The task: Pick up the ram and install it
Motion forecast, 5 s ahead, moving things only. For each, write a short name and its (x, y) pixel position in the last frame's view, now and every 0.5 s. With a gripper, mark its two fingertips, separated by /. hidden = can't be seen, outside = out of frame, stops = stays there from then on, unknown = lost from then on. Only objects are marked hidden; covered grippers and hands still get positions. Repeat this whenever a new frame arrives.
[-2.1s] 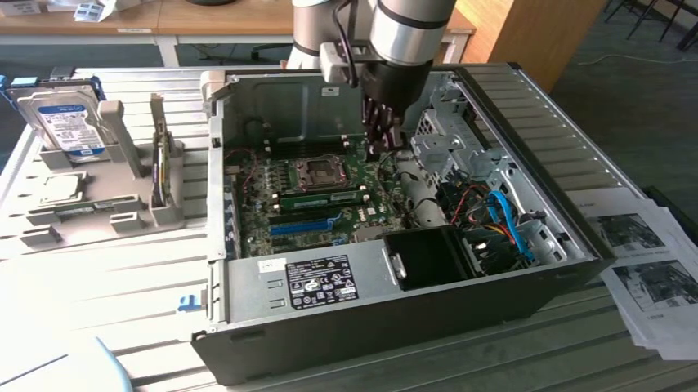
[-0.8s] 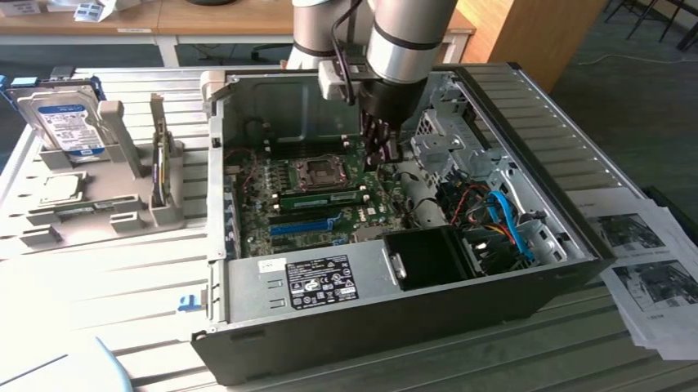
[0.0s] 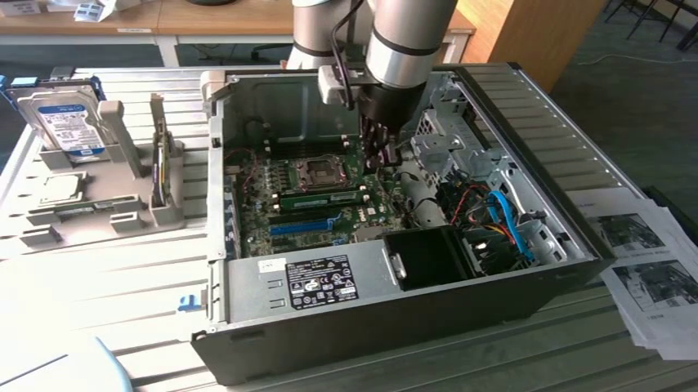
black robot gripper: (369, 173)/(390, 167) (368, 175)/(390, 169) (367, 177)/(389, 171) (367, 179)/(389, 173) (366, 181)/(387, 176) (365, 183)/(387, 178) (364, 185)/(386, 179) stops

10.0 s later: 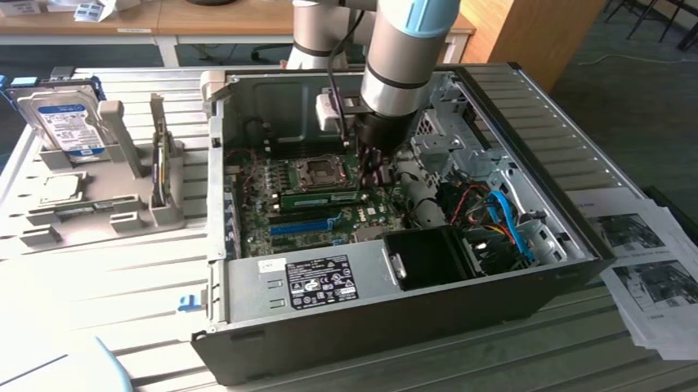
black robot gripper: (361, 191)/(384, 184) (362, 188)/(385, 182) (363, 185)/(385, 180) (364, 182)/(386, 177) (364, 182)/(386, 176) (364, 182)/(386, 176) (363, 182)/(385, 176) (359, 182)/(381, 177) (354, 183)/(375, 177) (350, 184)/(370, 178) (346, 184)/(365, 179)

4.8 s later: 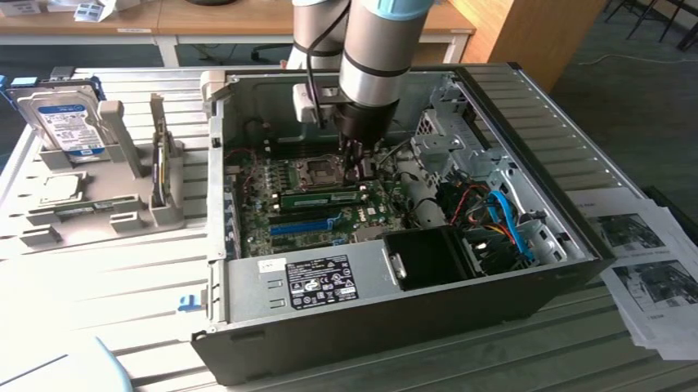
black robot gripper: (348, 184)/(368, 179) (342, 184)/(361, 179) (337, 184)/(355, 180) (331, 185)/(349, 181) (324, 186)/(341, 182) (320, 186)/(336, 182) (317, 187)/(333, 182) (315, 187)/(330, 182) (312, 187)/(327, 183) stops

